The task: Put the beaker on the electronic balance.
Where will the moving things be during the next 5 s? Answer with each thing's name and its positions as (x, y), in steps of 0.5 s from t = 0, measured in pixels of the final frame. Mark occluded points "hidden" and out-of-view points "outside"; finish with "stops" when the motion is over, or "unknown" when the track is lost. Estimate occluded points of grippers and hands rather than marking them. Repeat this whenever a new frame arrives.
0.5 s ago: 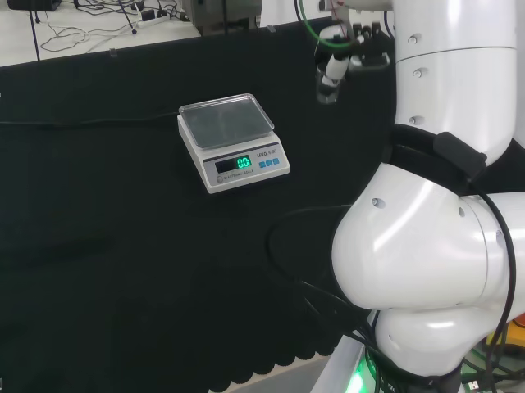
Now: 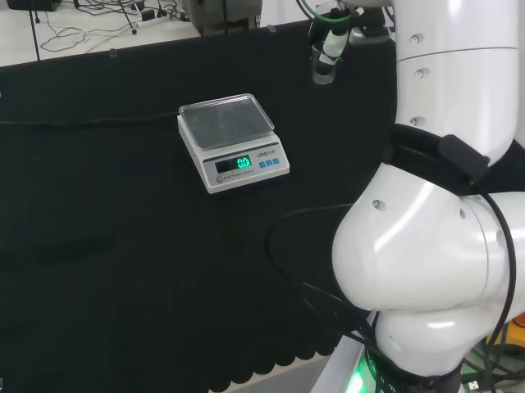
clear glass beaker: (324, 64) (300, 69) (276, 75) (256, 83) (244, 92) (239, 98) (237, 102) (236, 106) (233, 108) stops
robot's hand: (316, 63) (296, 74) (270, 74) (247, 82) (236, 93) (230, 100) (228, 103) (228, 108) (228, 111) (216, 101) (213, 96)

